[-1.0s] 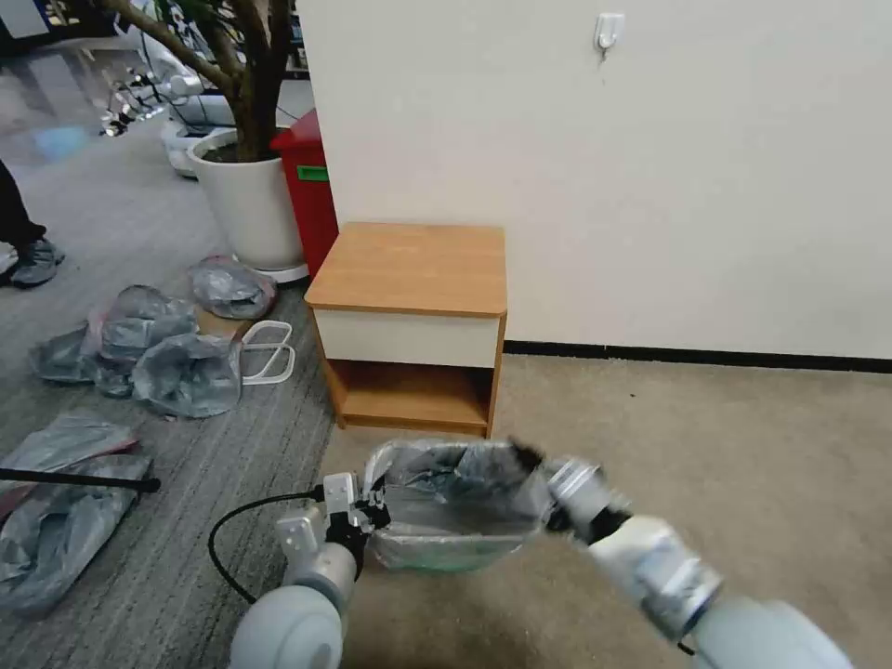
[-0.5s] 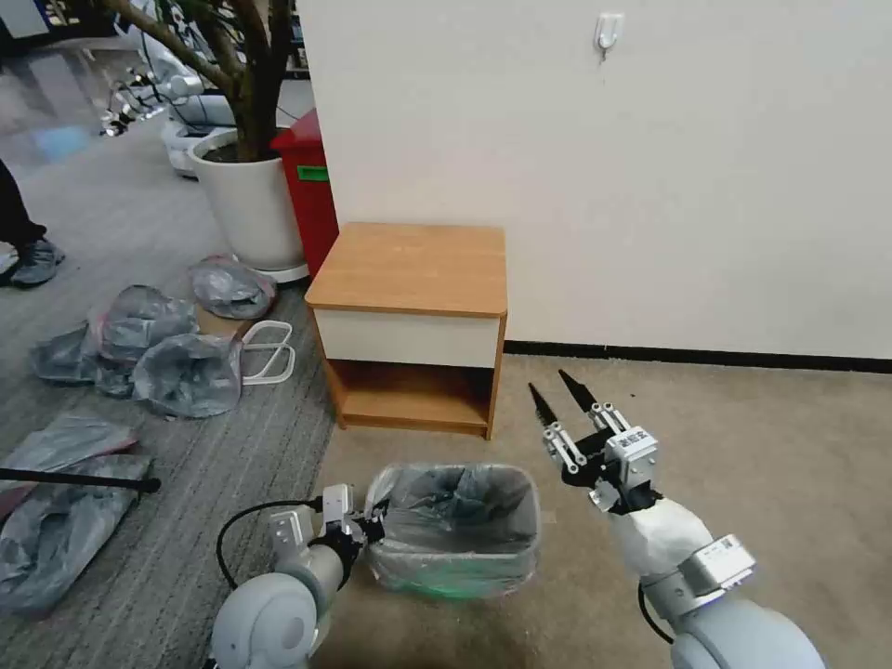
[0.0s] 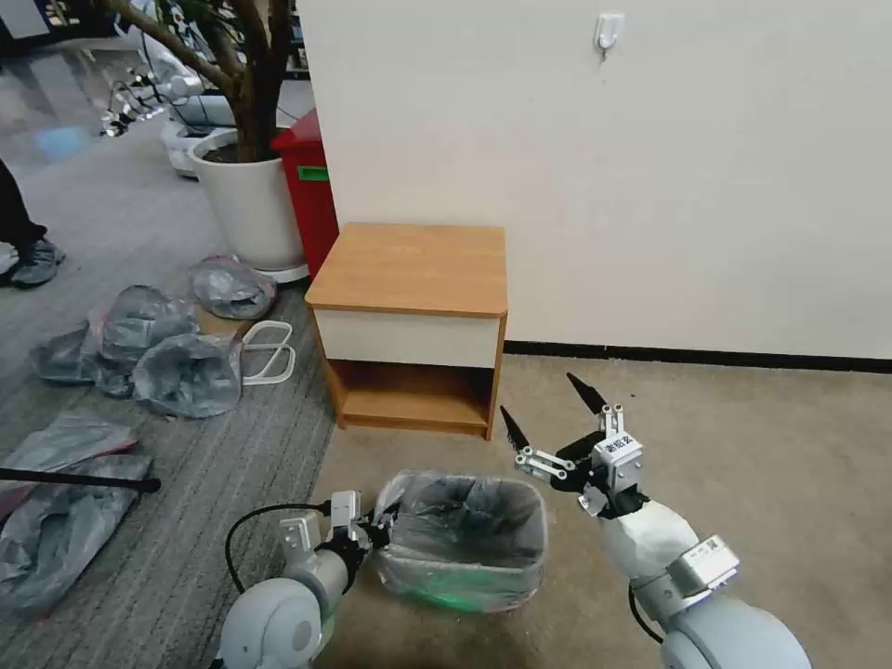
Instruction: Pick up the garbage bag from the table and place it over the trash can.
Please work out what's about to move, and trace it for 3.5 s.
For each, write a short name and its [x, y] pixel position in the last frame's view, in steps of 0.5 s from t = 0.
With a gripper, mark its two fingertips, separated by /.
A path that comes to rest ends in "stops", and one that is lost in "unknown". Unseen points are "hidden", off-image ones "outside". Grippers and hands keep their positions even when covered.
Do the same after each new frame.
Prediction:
left gripper: [394, 503]/[399, 507] [401, 499]/[413, 500] [386, 481]/[412, 483] [301, 427]/[364, 435] [294, 429]/[357, 436] stops
right gripper: [500, 406]/[567, 372] [489, 412]/[556, 376] [498, 420]/[566, 389] [574, 433]/[642, 431] [582, 444]/[650, 445] stops

